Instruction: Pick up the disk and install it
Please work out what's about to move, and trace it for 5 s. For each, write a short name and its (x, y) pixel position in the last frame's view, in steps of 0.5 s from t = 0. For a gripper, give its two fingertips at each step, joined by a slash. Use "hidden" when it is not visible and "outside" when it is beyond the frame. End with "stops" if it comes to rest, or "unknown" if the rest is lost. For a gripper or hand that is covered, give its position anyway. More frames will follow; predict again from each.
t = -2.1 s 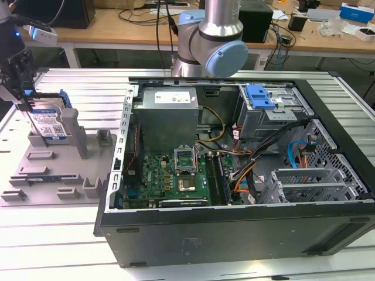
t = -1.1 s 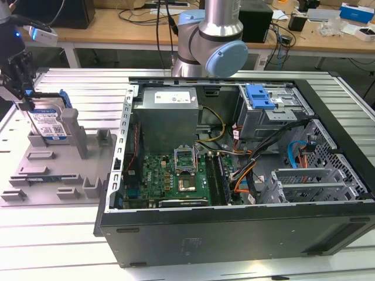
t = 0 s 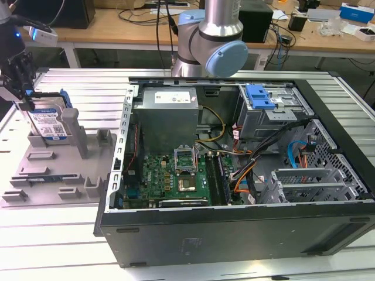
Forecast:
hard drive in blue caddy: (50, 118) (50, 119) (50, 119) (49, 116) (46, 112) (42, 104) (37, 95) (32, 84) (25, 68) (17, 50) (11, 35)
gripper: (34, 101)/(29, 109) (33, 102)/(29, 109) (33, 103)/(28, 110) (31, 99)/(27, 107) (29, 96)/(25, 103) (26, 89)/(20, 96) (20, 78)/(15, 86) (13, 65)/(7, 72) (4, 47)/outside outside outside

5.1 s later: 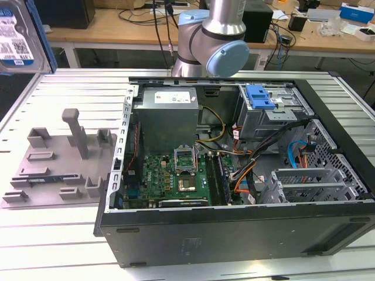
hard drive in blue caddy: (9, 32) (9, 30) (8, 29) (9, 29) (12, 30) (18, 30) (26, 31) (35, 32) (48, 34) (62, 35) (75, 36)
gripper: outside outside outside outside outside outside outside (9, 2)/(2, 7) (19, 3)/(12, 8) (35, 4)/(29, 9) (50, 5)/(44, 10)

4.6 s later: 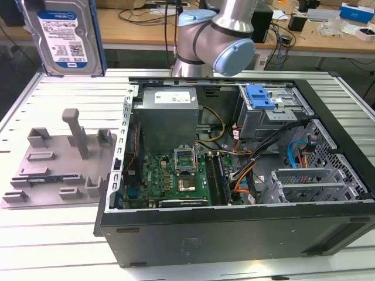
hard drive in blue caddy: (66, 35) (77, 37) (87, 38) (96, 40) (105, 42) (116, 45) (127, 48) (139, 51) (150, 54) (162, 56) (173, 59)
gripper: (40, 4)/(34, 10) (53, 5)/(47, 11) (66, 6)/(61, 12) (80, 8)/(76, 14) (85, 10)/(81, 17) (92, 13)/(88, 20) (101, 16)/(98, 23) (115, 21)/(112, 28) (127, 24)/(125, 31) (141, 26)/(140, 34) (151, 29)/(151, 37)

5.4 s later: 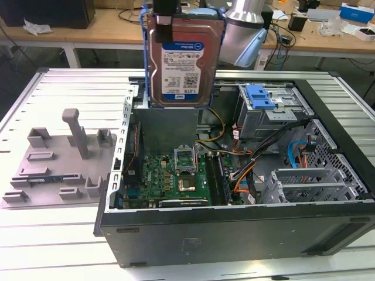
hard drive in blue caddy: (183, 61) (196, 64) (210, 68) (223, 72) (237, 79) (243, 82) (245, 84) (245, 84) (246, 85) (257, 93) (269, 102)
gripper: (161, 32)/(161, 40) (174, 35)/(175, 43) (188, 38)/(190, 47) (199, 41)/(202, 51) (213, 47)/(217, 57) (224, 54)/(228, 64) (225, 55)/(229, 65) (225, 55)/(229, 65) (225, 55)/(229, 65) (237, 60)/(242, 71) (247, 71)/(254, 84)

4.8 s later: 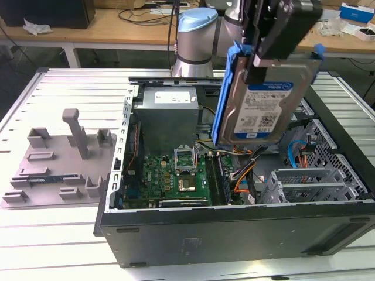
hard drive in blue caddy: (264, 98) (277, 108) (290, 114) (305, 116) (319, 118) (332, 120) (336, 122) (339, 124) stops
gripper: (243, 66)/(249, 78) (255, 77)/(262, 90) (266, 84)/(274, 97) (287, 89)/(296, 103) (300, 87)/(310, 101) (316, 90)/(326, 105) (324, 92)/(335, 107) (328, 95)/(339, 110) (328, 98)/(338, 112) stops

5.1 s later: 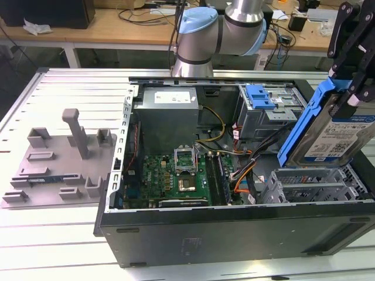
hard drive in blue caddy: (339, 127) (340, 128) (340, 129) (340, 130) (340, 132) (340, 134) (340, 136) (339, 137) (339, 139) (338, 141) (336, 143)
gripper: (328, 99)/(337, 113) (328, 99)/(337, 114) (327, 100)/(337, 114) (328, 101)/(338, 116) (329, 103)/(339, 119) (330, 105)/(340, 120) (329, 108)/(339, 123) (328, 110)/(338, 125) (328, 111)/(337, 126) (327, 114)/(336, 129) (326, 116)/(335, 131)

